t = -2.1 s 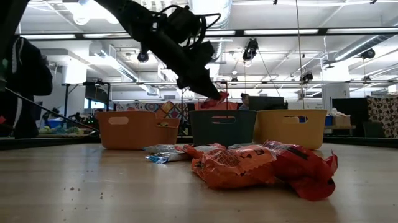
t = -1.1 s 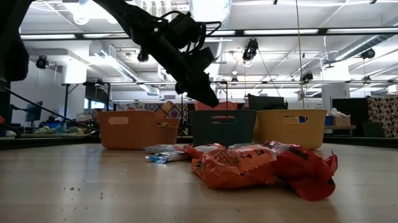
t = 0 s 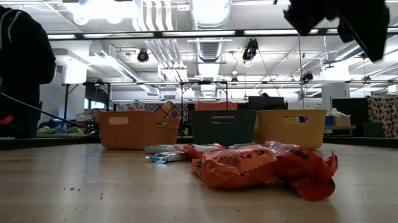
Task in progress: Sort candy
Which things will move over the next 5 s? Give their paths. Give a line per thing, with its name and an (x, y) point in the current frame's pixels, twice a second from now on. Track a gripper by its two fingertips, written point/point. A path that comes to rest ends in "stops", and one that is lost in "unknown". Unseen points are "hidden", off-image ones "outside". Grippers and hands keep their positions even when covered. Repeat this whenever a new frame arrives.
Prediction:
red candy packet: hidden hidden hidden hidden (396, 113) (309, 50) (237, 24) (219, 79) hidden hidden hidden
robot's left gripper: outside outside (60, 39)/(55, 19) (21, 86)/(21, 77) (21, 89)/(21, 81) (26, 88)/(25, 78) (27, 87)/(26, 78) (19, 87)/(16, 77) (32, 74)/(20, 57) (101, 60)/(89, 50) (151, 85)/(139, 87)
robot's right gripper: (380, 50)/(383, 59) outside outside outside outside (299, 20)/(300, 21) (224, 18)/(224, 19) (216, 74)/(218, 75) (217, 73)/(223, 76) (219, 41)/(225, 49) (226, 12)/(232, 24)

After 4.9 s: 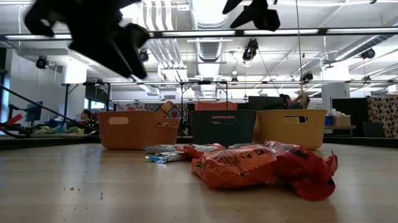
silver and blue candy bar: (162, 149) (162, 149) (162, 149) (165, 148) (165, 130) (159, 92) (153, 68) (146, 96) hidden hidden hidden
robot's left gripper: (142, 77)/(130, 76) (165, 128)/(155, 135) (167, 141)/(158, 149) (165, 153)/(156, 161) (159, 157)/(159, 157) (161, 84)/(161, 84) (150, 72)/(151, 71) (146, 102)/(147, 102) (142, 107)/(147, 105) (146, 71)/(150, 66) (153, 26)/(155, 16)
robot's right gripper: (225, 15)/(232, 27) (227, 7)/(234, 20) (227, 6)/(234, 20) (226, 7)/(234, 20) (226, 7)/(234, 20) (227, 7)/(233, 20) (226, 8)/(233, 21) (226, 8)/(233, 21) (226, 8)/(234, 21) (264, 5)/(274, 19) outside/(364, 2)

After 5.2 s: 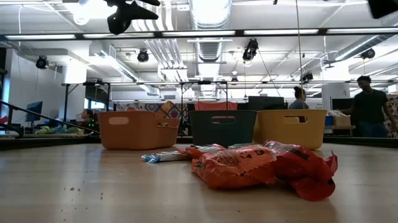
red candy packet: hidden hidden hidden hidden hidden hidden hidden (225, 69) (227, 102) (228, 104) hidden
robot's right gripper: outside outside outside outside outside outside (256, 45)/(258, 48) (223, 58)/(225, 59) (225, 91)/(228, 91) (226, 92)/(229, 92) (223, 91)/(231, 92)

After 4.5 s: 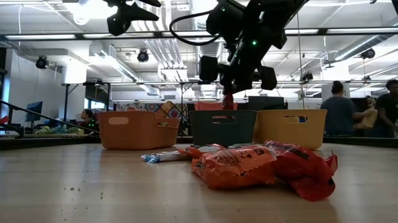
robot's left gripper: (158, 18)/(160, 7) (158, 18)/(160, 7) (97, 25)/(101, 10) outside outside outside outside outside outside outside outside
robot's right gripper: (226, 92)/(229, 92) (223, 91)/(231, 92) (225, 48)/(234, 54) (243, 9)/(248, 22) (260, 1)/(263, 16) outside/(264, 15) outside/(265, 8) outside outside outside outside

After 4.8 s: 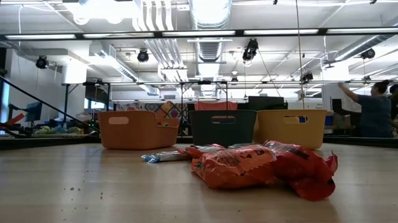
robot's left gripper: outside outside outside (92, 33)/(89, 29) (22, 84)/(14, 79) outside outside outside (4, 27)/(1, 25) outside outside
robot's right gripper: outside outside (272, 92)/(272, 92) (263, 107)/(264, 107) (258, 105)/(269, 107) (256, 89)/(269, 94) (255, 86)/(269, 92) (255, 85)/(268, 91) (229, 30)/(238, 44) outside outside

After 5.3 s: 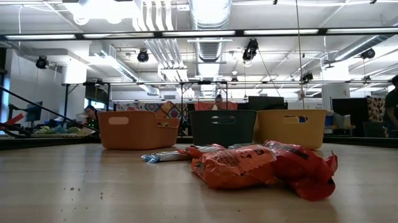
silver and blue candy bar: (167, 157) (167, 157) (167, 157) (167, 157) (167, 157) (167, 157) (167, 157) (168, 156) (167, 144) (163, 113) (159, 83)
robot's left gripper: outside outside outside (121, 23)/(123, 11) (126, 37)/(128, 21) (139, 44)/(139, 22) (153, 125)/(158, 127) (159, 151)/(166, 159) (158, 159)/(161, 161) (157, 136)/(158, 137) (159, 87)/(159, 87)
robot's right gripper: outside outside (281, 74)/(283, 74) (290, 92)/(292, 92) (286, 92)/(292, 92) (277, 64)/(283, 67) (273, 53)/(280, 58) (271, 53)/(278, 57) (271, 53)/(278, 58) (273, 50)/(280, 55) (274, 49)/(280, 54)

